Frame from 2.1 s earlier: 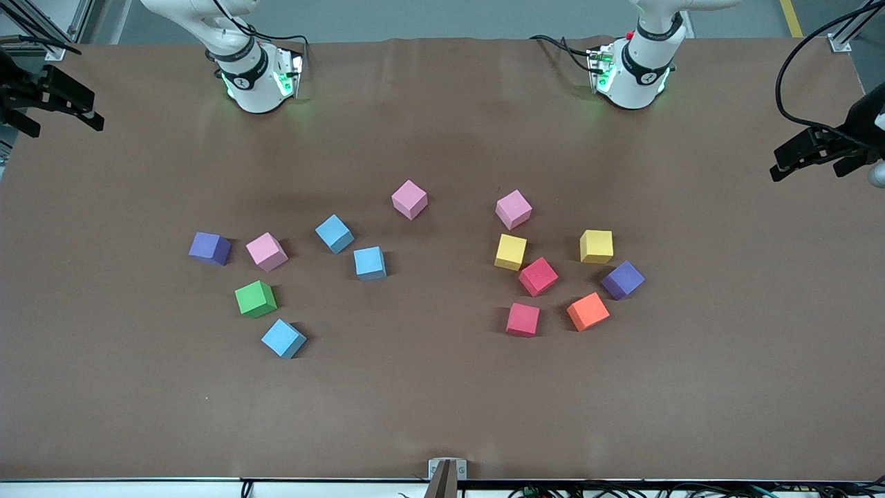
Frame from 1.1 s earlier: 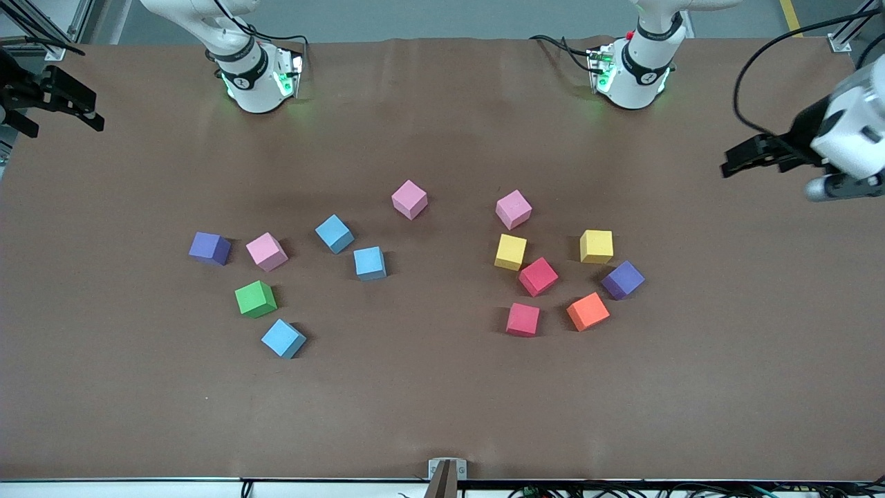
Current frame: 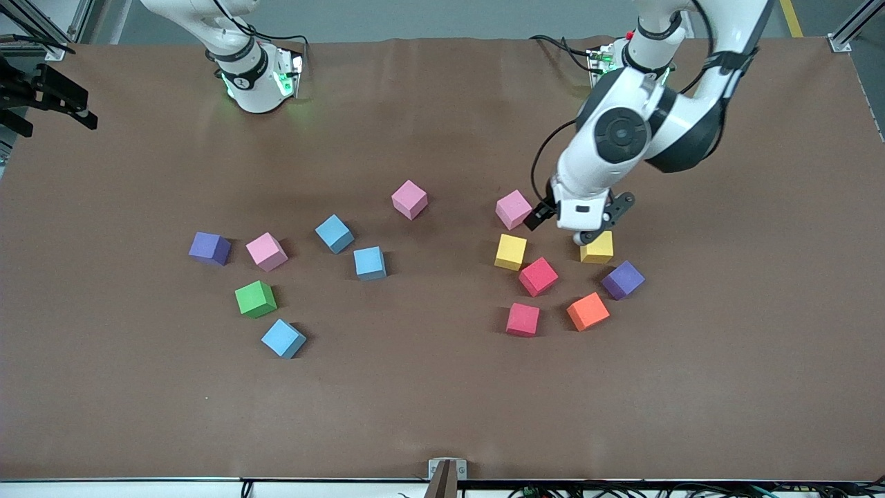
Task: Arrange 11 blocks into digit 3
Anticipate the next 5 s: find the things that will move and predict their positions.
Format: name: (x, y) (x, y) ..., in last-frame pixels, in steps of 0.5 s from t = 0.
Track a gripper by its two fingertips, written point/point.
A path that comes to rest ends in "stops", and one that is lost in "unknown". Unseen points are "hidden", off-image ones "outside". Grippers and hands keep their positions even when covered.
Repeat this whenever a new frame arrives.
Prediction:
pink cube: (513, 209) (513, 209) (513, 210) (513, 210) (512, 210) (508, 213) (493, 209) (467, 198) (448, 200) (443, 203) (436, 206)
robot's left gripper: (533, 223)/(562, 196) (507, 227)/(530, 199) (507, 215)/(528, 189) (503, 219)/(524, 193) (504, 219)/(524, 194) (506, 218)/(518, 204) (481, 207)/(497, 197) (456, 196)/(473, 191) (437, 198)/(455, 195) (431, 203)/(450, 199) (425, 205)/(444, 202)
robot's right gripper: (35, 132)/(95, 125) (29, 145)/(88, 140) (32, 187)/(85, 186) (52, 218)/(102, 221) (125, 221)/(168, 239) (219, 225)/(256, 249) (313, 209)/(345, 232) (354, 197)/(383, 217) (343, 203)/(370, 225) (314, 219)/(341, 241) (314, 219)/(342, 240)

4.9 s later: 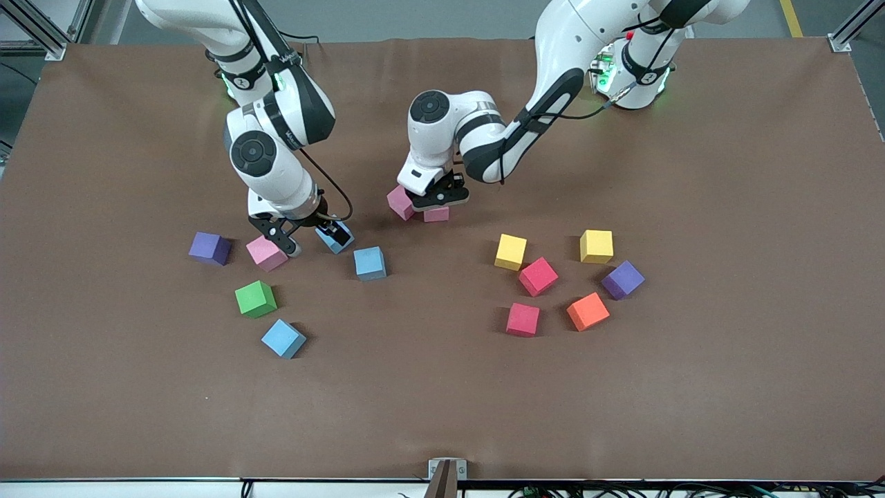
pink cube: (404, 201) (404, 201) (404, 201) (404, 201) (405, 201) (405, 201) (405, 201) (405, 201) (403, 203) (388, 211) (375, 213)
robot's left gripper: (425, 205)/(444, 202) (425, 205)/(444, 201) (428, 203)/(448, 200) (424, 200)/(458, 194) (431, 196)/(466, 189) (477, 226)/(515, 220) (498, 247)/(536, 243) (495, 252)/(533, 251) (492, 251)/(528, 252) (494, 251)/(526, 252) (499, 255)/(520, 253)
robot's right gripper: (314, 219)/(342, 241) (318, 217)/(345, 239) (328, 213)/(355, 235) (343, 207)/(369, 230) (357, 199)/(382, 221) (377, 198)/(402, 219) (386, 193)/(411, 214) (390, 191)/(414, 211) (395, 194)/(411, 206) (381, 204)/(392, 218) (368, 208)/(375, 225)

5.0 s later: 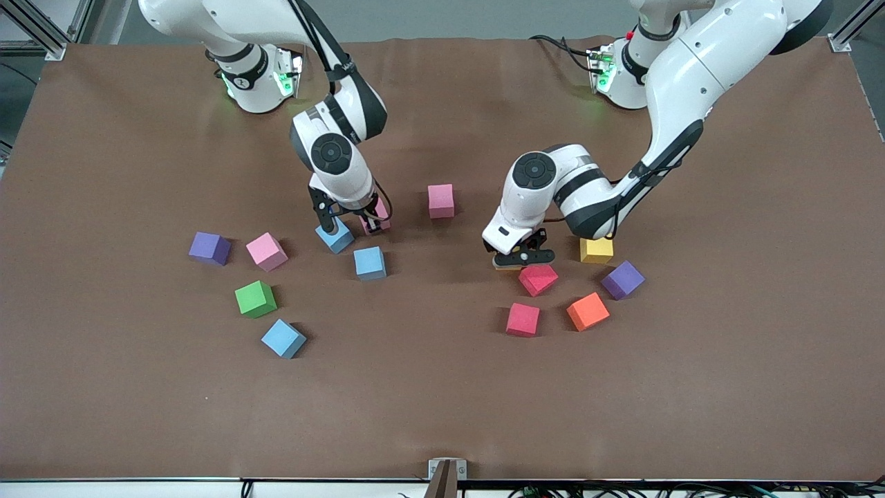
pink cube: (375, 213) (361, 209) (362, 212) (381, 210) (394, 207) (403, 205) (407, 206) (411, 205) stops
yellow cube: (510, 252) (504, 248) (498, 216) (494, 209) (484, 207) (475, 205) (473, 205) stops
robot's left gripper: (499, 254)/(520, 253) (497, 250)/(513, 239) (492, 221)/(500, 204) (495, 216)/(495, 197) (483, 213)/(483, 194) (476, 211)/(476, 193) (473, 212)/(473, 194) (470, 216)/(470, 198) stops
robot's right gripper: (369, 208)/(376, 225) (356, 201)/(358, 220) (359, 203)/(358, 222) (380, 201)/(379, 219) (394, 198)/(393, 216) (402, 196)/(401, 213) (406, 198)/(405, 216) (410, 197)/(409, 214) stops

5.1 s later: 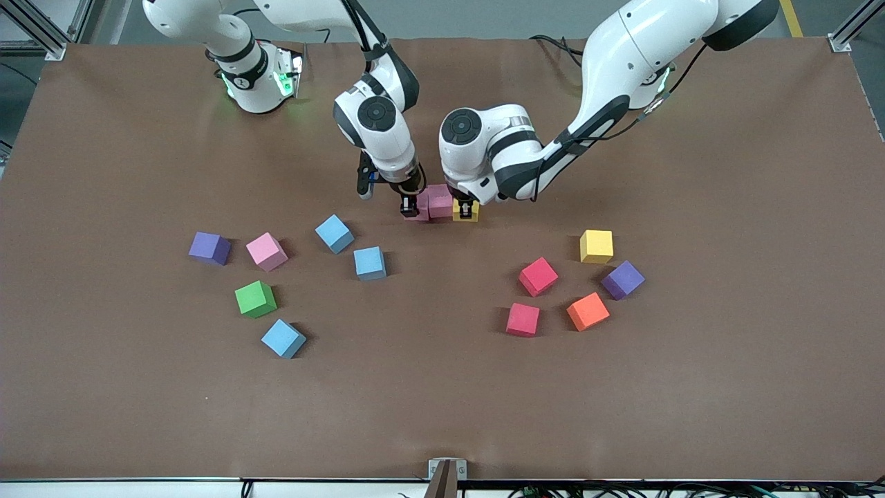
robot's left gripper: (466, 214)/(465, 196) (466, 218)/(465, 187) (467, 219)/(466, 187) (467, 215)/(467, 181) (478, 230)/(481, 195) (506, 256)/(523, 223) (531, 267)/(564, 246) (539, 261)/(580, 261) (547, 264)/(589, 266) stops

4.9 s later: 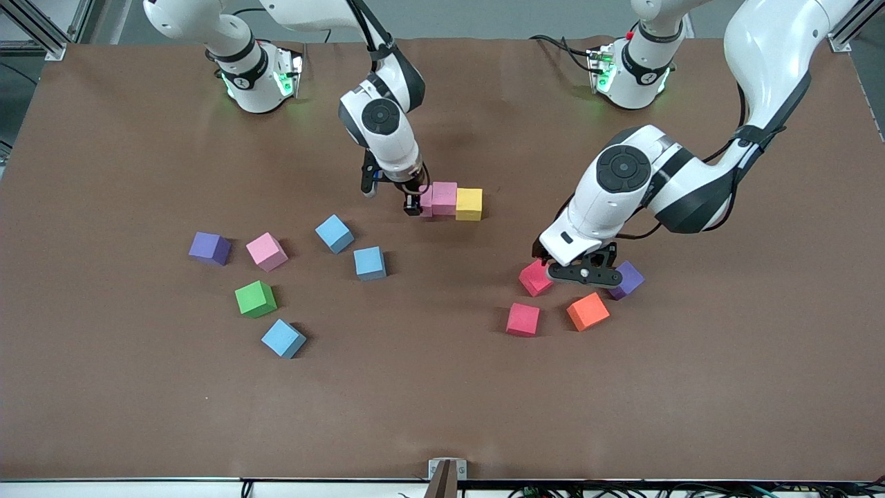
red cube: (538, 277) (538, 277) (538, 277) (538, 277) (538, 277) (538, 277) (538, 277) (541, 279) (552, 282) (558, 282) (565, 282)
robot's left gripper: (545, 263)/(587, 268) (531, 255)/(571, 264) (536, 253)/(569, 276) (536, 256)/(559, 287) (534, 257)/(557, 286) (525, 264)/(548, 291) (525, 268)/(546, 291) (530, 274)/(546, 289) (542, 279)/(561, 292) (544, 281)/(566, 290) (545, 282)/(570, 282)

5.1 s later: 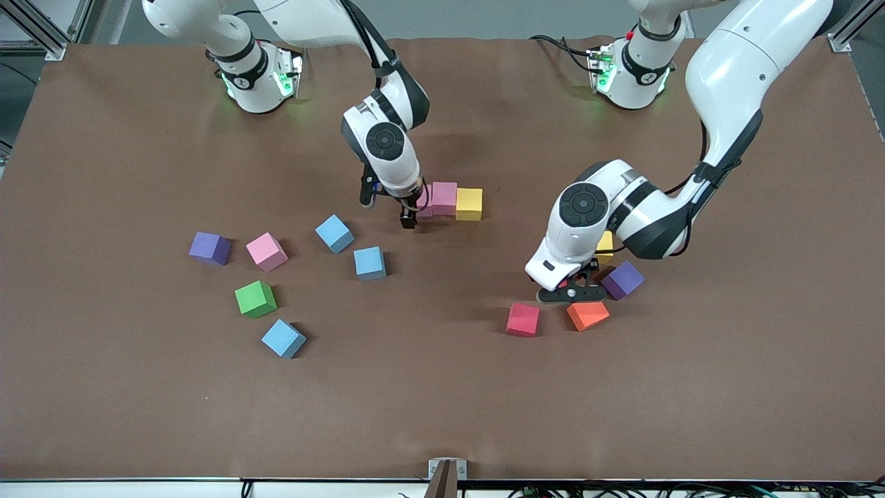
robot's left gripper: (546, 283)/(570, 282) (561, 294)/(580, 281) (558, 294)/(566, 273) (560, 297)/(561, 274) (560, 301)/(560, 278) stops
robot's right gripper: (416, 190)/(413, 222) (416, 186)/(413, 218) (416, 185)/(414, 217) (419, 185)/(416, 217) (420, 179)/(418, 211) (420, 178)/(419, 211) (421, 173)/(419, 206) (405, 177)/(406, 212) (365, 209)/(374, 243) (341, 242)/(348, 278) (344, 255)/(351, 290)

